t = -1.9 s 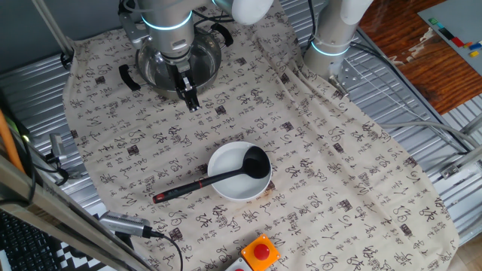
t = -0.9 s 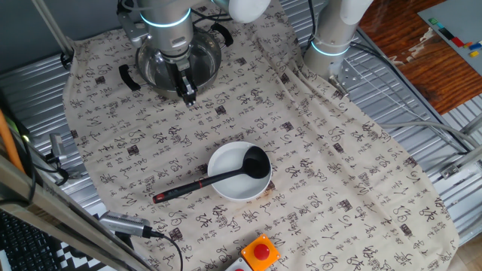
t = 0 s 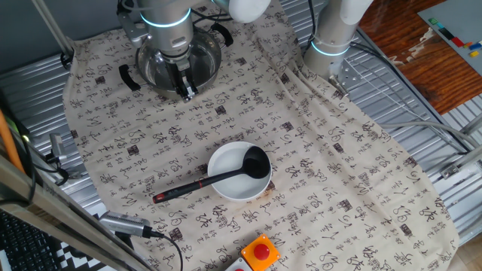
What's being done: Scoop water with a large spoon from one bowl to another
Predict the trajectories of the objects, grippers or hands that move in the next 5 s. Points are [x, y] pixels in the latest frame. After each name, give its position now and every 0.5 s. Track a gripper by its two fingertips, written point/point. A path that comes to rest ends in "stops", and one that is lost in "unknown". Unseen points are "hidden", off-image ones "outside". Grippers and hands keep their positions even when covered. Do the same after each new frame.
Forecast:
gripper: [187, 100]/[187, 100] [187, 100]/[187, 100] [188, 100]/[188, 100] [190, 102]/[190, 102] [188, 107]/[188, 107] [189, 107]/[189, 107] [187, 107]/[187, 107] [191, 136]/[191, 136] [194, 142]/[194, 142] [196, 145]/[194, 143] [212, 163]/[202, 156]

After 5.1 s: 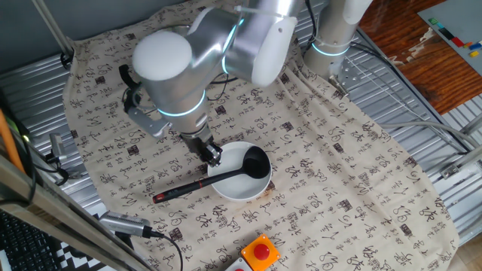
gripper: [213, 164]/[203, 156] [211, 162]/[206, 157] [213, 177]/[202, 165] [213, 195]/[196, 175] [211, 189]/[198, 174] [210, 188]/[200, 172] [204, 192]/[194, 176] [199, 198]/[188, 182] stops

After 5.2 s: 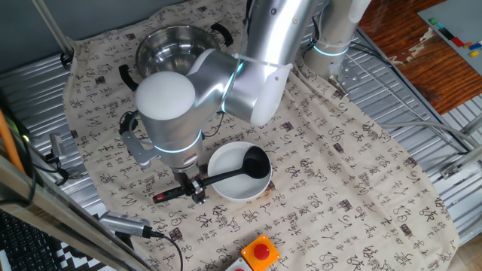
gripper: [198, 199]/[187, 183] [197, 200]/[186, 185] [194, 195]/[190, 189] [194, 194]/[190, 189] [192, 195]/[188, 189] [190, 196]/[186, 191] stops

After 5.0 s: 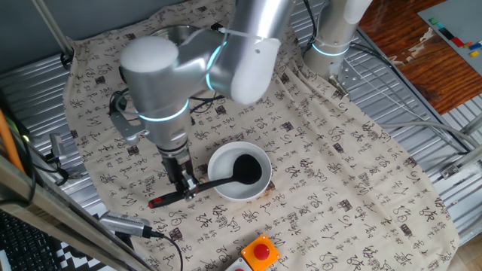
black ladle with red-tipped handle: [211, 182] [211, 181] [213, 181] [213, 181] [213, 181] [213, 181] [214, 180] [216, 180] [217, 179] [220, 176] [222, 175]
gripper: [189, 198]/[185, 193] [190, 197]/[186, 193] [192, 195]/[188, 190] [193, 194]/[189, 189] [193, 195]/[189, 189] [193, 195]/[189, 189] [193, 195]/[189, 189] [198, 188]/[194, 183] [199, 188]/[195, 183] [200, 187]/[196, 182] [203, 185]/[199, 180]

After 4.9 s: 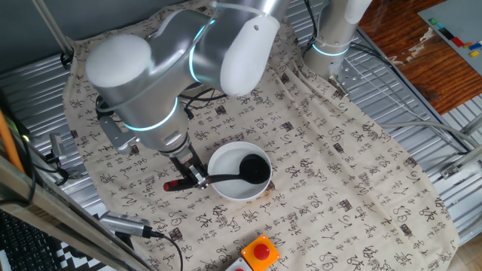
gripper: [203, 185]/[199, 179] [205, 184]/[201, 178] [205, 184]/[200, 179] [205, 184]/[201, 179] [207, 175]/[202, 170] [210, 173]/[205, 168] [210, 172]/[205, 167] [211, 172]/[205, 167] [210, 170]/[205, 165] [211, 168]/[206, 163] [207, 171]/[202, 166]

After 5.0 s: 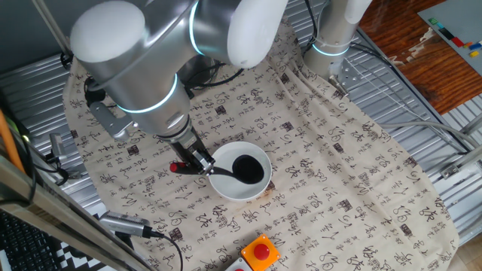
black ladle with red-tipped handle: [222, 169] [220, 169] [220, 168] [223, 165] [222, 164] [221, 163] [219, 160] [216, 152] [213, 145] [212, 141] [212, 140]
gripper: [206, 171]/[201, 166] [205, 172]/[200, 167] [208, 167]/[202, 162] [207, 168]/[202, 163] [208, 167]/[203, 162] [208, 167]/[203, 162] [203, 157]/[197, 152] [197, 147]/[192, 143] [199, 141]/[193, 137] stops

